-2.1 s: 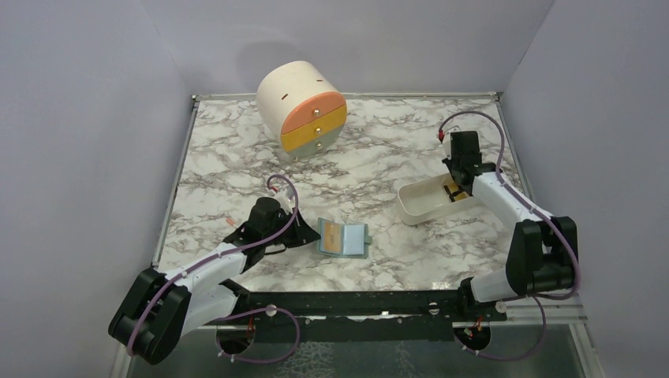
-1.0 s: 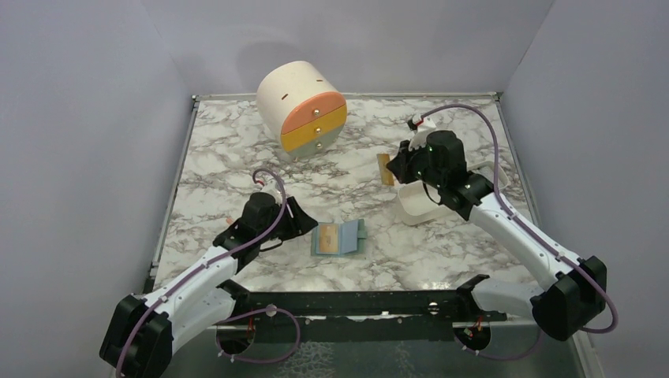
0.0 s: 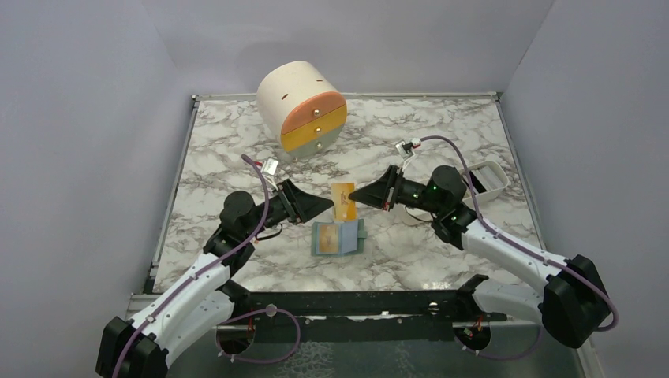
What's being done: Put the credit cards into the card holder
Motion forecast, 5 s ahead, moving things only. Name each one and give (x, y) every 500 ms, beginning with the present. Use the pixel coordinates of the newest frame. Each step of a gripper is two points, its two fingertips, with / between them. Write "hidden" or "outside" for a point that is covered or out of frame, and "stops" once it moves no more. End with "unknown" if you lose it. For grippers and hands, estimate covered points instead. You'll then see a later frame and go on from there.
gold credit card: (344, 202) (341, 206) (340, 215) (333, 226) (330, 234) (333, 238) (334, 240) stops
robot's left gripper: (327, 201)/(333, 201) (334, 199)/(334, 199) (333, 208)/(333, 208) (324, 221)/(324, 221) (327, 227)/(327, 227) (331, 231)/(331, 231) stops
robot's right gripper: (350, 196)/(350, 195) (346, 200)/(346, 200) (351, 204)/(354, 203) (358, 210)/(364, 210) (351, 223)/(357, 222) (356, 227)/(361, 226) (359, 230)/(363, 229) stops

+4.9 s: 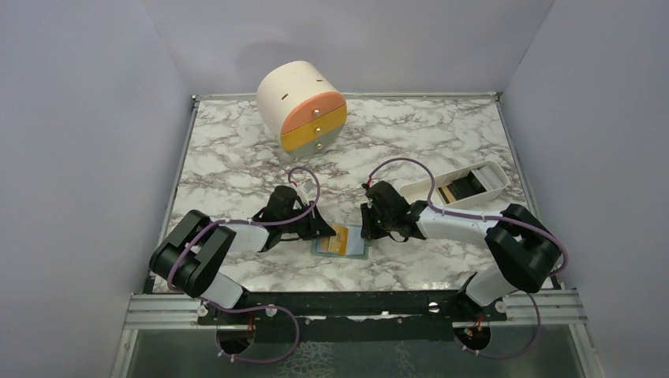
gold credit card: (338, 239) (341, 239) (344, 239) (344, 239) (344, 240) (347, 241) (348, 242) (351, 243) (356, 243) stops
robot's left gripper: (335, 232)/(335, 232) (338, 231)/(338, 231) (340, 231)/(340, 231) (340, 233)/(344, 232) (341, 235)/(346, 235) (338, 232)/(349, 230) (336, 232)/(348, 231) (341, 236)/(353, 235) (347, 240)/(358, 239) (342, 235)/(358, 234) (315, 226)/(330, 221)
robot's right gripper: (363, 234)/(366, 232) (363, 233)/(367, 232) (363, 232)/(369, 231) (370, 240)/(374, 239) (366, 239)/(369, 239) (368, 239)/(371, 238) (368, 239)/(371, 239) (368, 240)/(371, 239) (369, 238)/(371, 237) (376, 230)/(383, 229) (358, 233)/(366, 233)

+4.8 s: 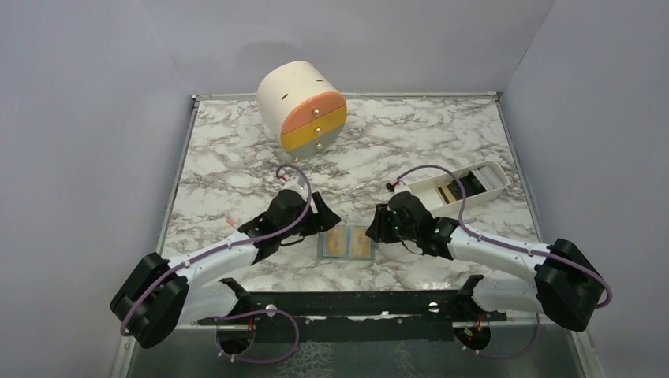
robot's left gripper: (323, 223)/(340, 219) (317, 230)/(331, 224) (320, 232)/(334, 226) (322, 234)/(336, 229) (329, 231)/(339, 226) (341, 230)/(352, 226) (342, 234)/(355, 232) (326, 229)/(350, 231) (316, 234)/(341, 236) (301, 235)/(327, 236) (300, 237)/(326, 237)
robot's right gripper: (367, 232)/(374, 231) (347, 233)/(353, 233) (343, 236)/(345, 236) (342, 236)/(344, 236) (335, 237)/(338, 237) (349, 228)/(355, 226) (387, 186)/(396, 184) (444, 157)/(456, 154) (471, 172)/(485, 167) (471, 180)/(483, 175) (476, 179)/(485, 174)

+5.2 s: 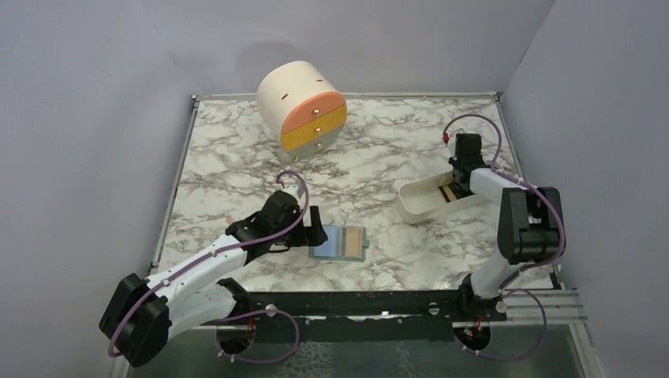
black credit card: (461, 188) (461, 187) (461, 186) (459, 167) (427, 164) (368, 197) (349, 216) (342, 220) (339, 224) (336, 231) (336, 234)
robot's left gripper: (300, 237)/(326, 237) (298, 240)/(325, 240) (300, 239)/(326, 238) (313, 244)/(333, 243) (322, 243)/(338, 241) (321, 233)/(333, 231) (332, 220)/(339, 219) (336, 219)/(336, 219) (333, 222)/(333, 222) (330, 232)/(330, 232) (333, 232)/(333, 232)
robot's right gripper: (477, 177)/(485, 173) (478, 175)/(484, 172) (479, 172)/(481, 171) (476, 164)/(478, 164) (427, 159)/(428, 159) (367, 193)/(368, 192) (349, 209)/(350, 209) (346, 211)/(346, 211) (345, 215)/(348, 214) (354, 211)/(362, 210) (361, 216)/(369, 215)

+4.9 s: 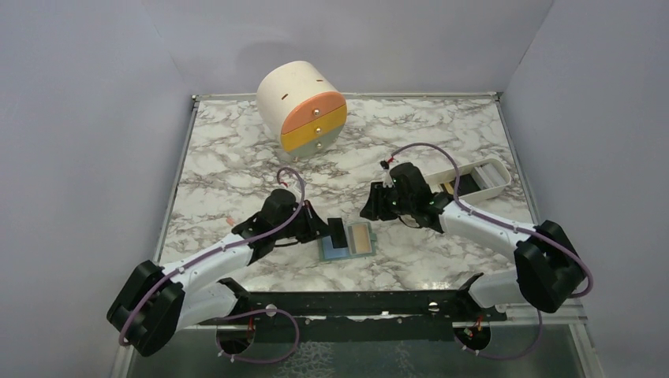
black credit card: (337, 233) (335, 240) (339, 242) (340, 243) stops
robot's right gripper: (361, 214)/(369, 213) (360, 225)/(368, 224) (364, 229)/(368, 228) (364, 229)/(368, 228) (365, 229)/(369, 228) (367, 232)/(373, 231) (368, 234)/(372, 233) (370, 232)/(373, 231) (369, 231)/(377, 229) (370, 236)/(375, 235) (370, 235)/(374, 235)

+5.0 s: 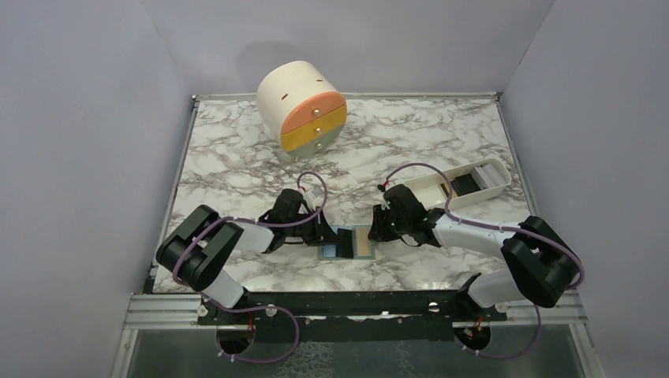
robot's left gripper: (340, 240)/(340, 240) (339, 239)/(339, 239) (338, 238)/(338, 238) (341, 238)/(341, 238) (342, 238)/(342, 238) (348, 241)/(348, 241) (344, 241)/(352, 239) (350, 240)/(356, 240) (348, 242)/(358, 240) (343, 239)/(359, 239) (331, 220)/(356, 226)
robot's right gripper: (370, 235)/(374, 235) (370, 235)/(374, 235) (369, 235)/(374, 235) (369, 236)/(373, 235) (369, 237)/(376, 237) (370, 240)/(375, 240) (373, 241)/(378, 241) (370, 241)/(373, 241) (368, 236)/(378, 234) (389, 186)/(407, 182) (455, 167)/(474, 164)

